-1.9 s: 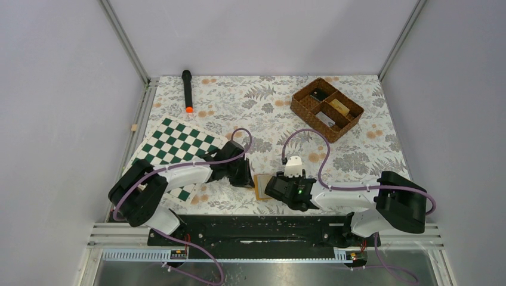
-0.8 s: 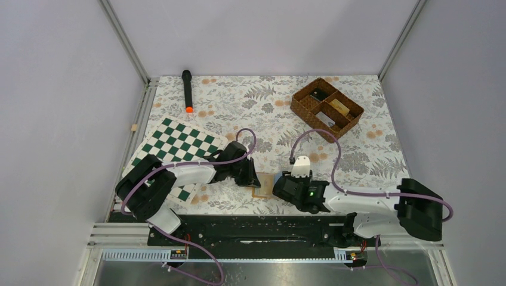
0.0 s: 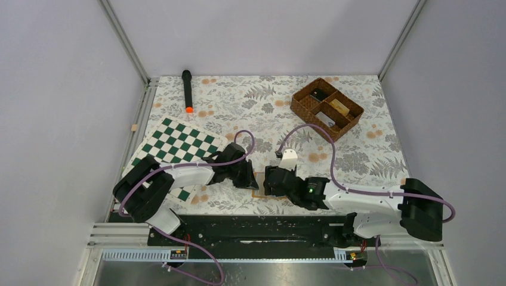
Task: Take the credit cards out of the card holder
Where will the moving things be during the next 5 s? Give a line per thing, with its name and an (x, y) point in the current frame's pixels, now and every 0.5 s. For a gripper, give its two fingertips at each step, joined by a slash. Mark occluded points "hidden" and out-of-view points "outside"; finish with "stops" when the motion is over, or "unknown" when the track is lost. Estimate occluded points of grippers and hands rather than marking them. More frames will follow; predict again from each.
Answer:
robot's left gripper: (257, 187)/(258, 187) (257, 188)/(258, 188) (256, 188)/(257, 188) (255, 187)/(258, 187) (259, 183)/(263, 183) (258, 184)/(263, 183) (258, 184)/(264, 184) (260, 185)/(266, 184) (264, 185)/(269, 184) (268, 187)/(273, 186) (273, 184)/(278, 183)
robot's right gripper: (265, 183)/(279, 181) (274, 186)/(282, 185) (275, 185)/(279, 185) (275, 185)/(279, 185) (275, 185)/(279, 185) (276, 185)/(279, 185) (276, 185)/(279, 185) (276, 185)/(280, 185) (279, 187)/(282, 187) (279, 187)/(283, 187) (285, 186)/(288, 187)

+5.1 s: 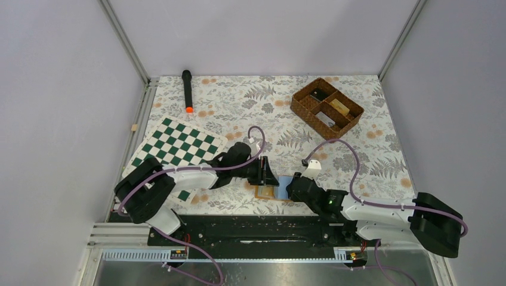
robot's right gripper: (287, 187)/(290, 187) (294, 183)/(297, 184) (291, 185)/(299, 185) (288, 186)/(304, 187) (282, 185)/(296, 187) (282, 182)/(291, 184) (286, 183)/(286, 183) stops

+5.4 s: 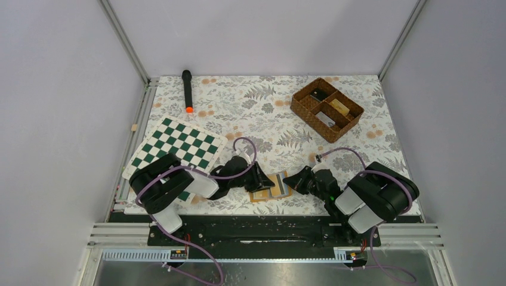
gold credit card: (274, 186) (273, 186) (269, 187) (266, 188) (264, 190) stops
robot's left gripper: (270, 186)/(274, 184) (270, 186)/(271, 186) (267, 187)/(267, 187) (261, 188)/(261, 188) (259, 190)/(259, 190) (258, 191)/(258, 191) (257, 192)/(258, 192) (259, 189)/(259, 189) (256, 192)/(256, 192) stops
robot's right gripper: (284, 180)/(284, 180) (283, 179)/(283, 179) (281, 181)/(281, 181) (281, 182)/(281, 182) (285, 183)/(288, 185) (289, 180)/(297, 181) (278, 186)/(287, 187) (270, 185)/(279, 185) (269, 188)/(277, 187) (263, 193)/(270, 193) (267, 193)/(267, 193)

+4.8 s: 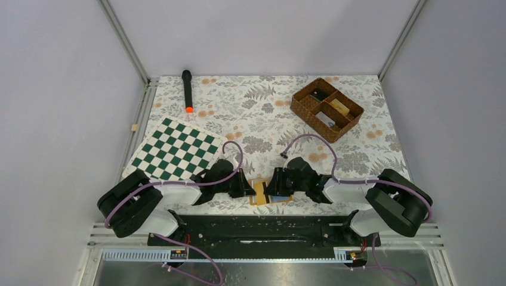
orange card holder: (270, 191) (270, 191) (281, 185) (275, 187) (274, 189) stops
gold credit card: (262, 193) (262, 192) (272, 187) (267, 189) (266, 190) stops
robot's right gripper: (264, 192)/(268, 192) (267, 192)/(267, 192) (278, 188)/(278, 188) (273, 189)/(273, 189) (273, 191)/(274, 191) (271, 191)/(277, 191) (271, 188)/(276, 189) (269, 189)/(274, 190) (270, 190)/(272, 190) stops

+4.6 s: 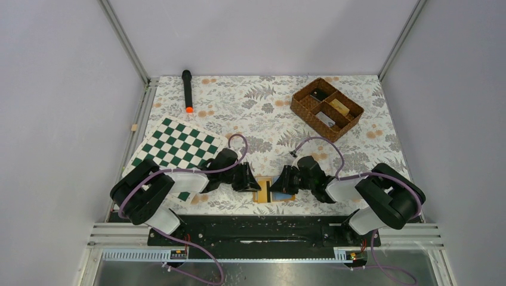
gold credit card: (264, 191) (263, 192) (261, 193) (262, 189) (264, 182) (267, 168) (269, 157) (265, 160) (264, 162) (263, 164) (263, 177)
robot's left gripper: (258, 190)/(261, 189) (257, 191)/(262, 189) (255, 192)/(257, 191) (258, 192)/(260, 192) (254, 185)/(259, 184) (247, 163)/(259, 160) (251, 157)/(262, 150) (260, 162)/(263, 160) (261, 161)/(261, 160) (257, 162)/(257, 162) (258, 175)/(258, 175)
robot's right gripper: (269, 189)/(270, 189) (269, 190)/(269, 190) (267, 190)/(267, 190) (265, 190)/(266, 191) (266, 184)/(266, 184) (274, 164)/(274, 164) (274, 159)/(274, 159) (267, 165)/(267, 165) (267, 180)/(279, 164) (276, 176)/(287, 168) (268, 178)/(277, 167)

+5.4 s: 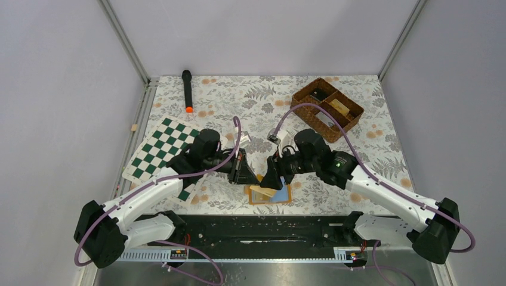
gold credit card: (263, 187) (265, 180) (267, 172) (269, 165) (268, 173) (262, 186) (260, 190) (260, 191) (261, 192) (280, 167) (307, 132)
robot's left gripper: (260, 182)/(260, 182) (259, 177)/(261, 183) (261, 165)/(264, 170) (266, 163)/(266, 163) (262, 172)/(262, 172) (257, 184)/(257, 184) (257, 187)/(257, 187) (257, 188)/(257, 188) (257, 189)/(257, 189) (255, 184)/(258, 188) (234, 158)/(250, 165)
robot's right gripper: (260, 184)/(267, 176) (260, 180)/(260, 180) (271, 160)/(271, 160) (275, 155)/(275, 155) (276, 164)/(280, 160) (264, 178)/(268, 172) (258, 178)/(262, 173) (258, 180)/(261, 174) (258, 181)/(261, 177) (260, 182)/(260, 182) (306, 126)/(306, 126)

